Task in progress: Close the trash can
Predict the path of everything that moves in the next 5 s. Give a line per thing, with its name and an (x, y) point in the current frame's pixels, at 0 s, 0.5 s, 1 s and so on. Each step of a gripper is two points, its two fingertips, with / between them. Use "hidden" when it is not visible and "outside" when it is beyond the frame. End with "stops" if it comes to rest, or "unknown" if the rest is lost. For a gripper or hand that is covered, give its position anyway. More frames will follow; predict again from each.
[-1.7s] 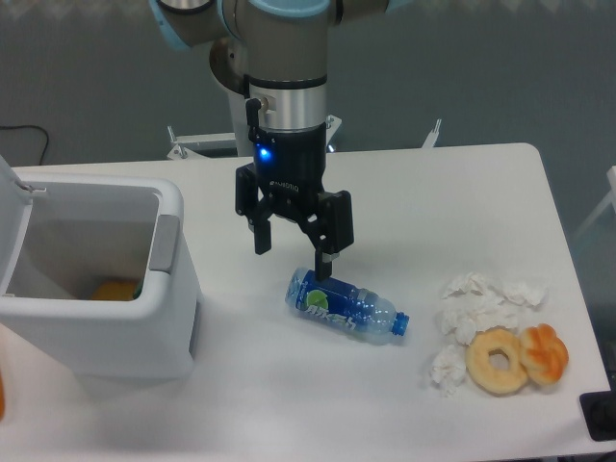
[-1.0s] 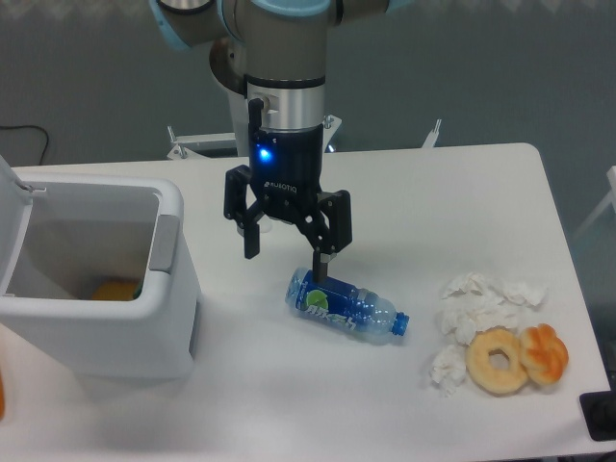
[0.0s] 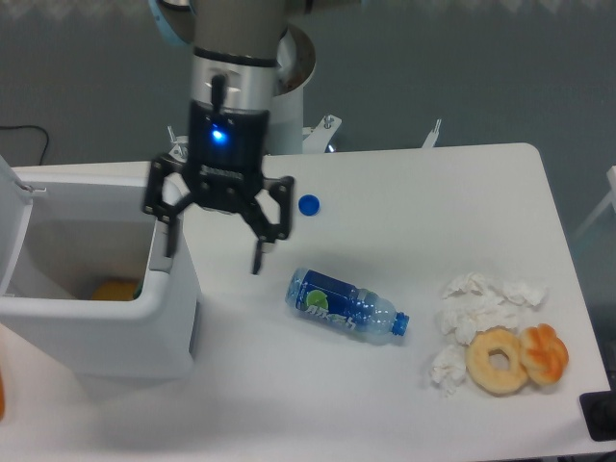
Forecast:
white trash can lid: (5, 212) (5, 212) (5, 212) (5, 212) (5, 212) (5, 212) (5, 210) (5, 207) (7, 202) (17, 206) (32, 214)
gripper: (250, 271)/(171, 256) (147, 215)/(55, 193) (21, 165)/outside outside outside outside outside outside outside outside (2, 221)/outside

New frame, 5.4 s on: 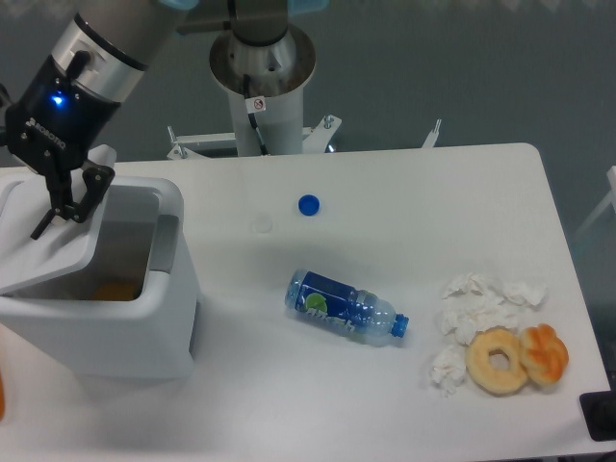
white trash can lid: (45, 222) (53, 227) (57, 230) (60, 231) (63, 232) (66, 234) (69, 236) (71, 237) (73, 238) stops
gripper: (34, 234)/outside (57, 242)/outside (85, 248)/(16, 198) (89, 247)/(23, 198) (92, 244)/(29, 195) (109, 241)/(48, 193) (116, 247)/(56, 199) (117, 250)/(58, 202) (124, 252)/(66, 206) (133, 255)/(73, 210) (132, 256)/(73, 211)

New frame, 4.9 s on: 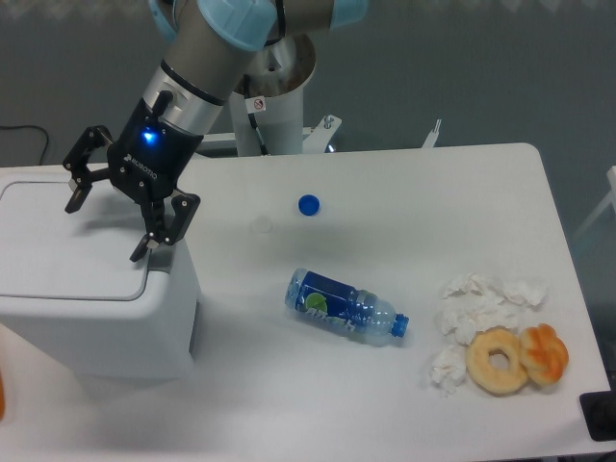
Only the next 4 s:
gripper: (132, 256)/(73, 211) (134, 258)/(75, 214) (134, 258)/(75, 214) (134, 258)/(75, 214) (138, 254)/(79, 210) (139, 249)/(79, 205) (204, 242)/(135, 203) (302, 242)/(226, 214) (408, 245)/(335, 229)

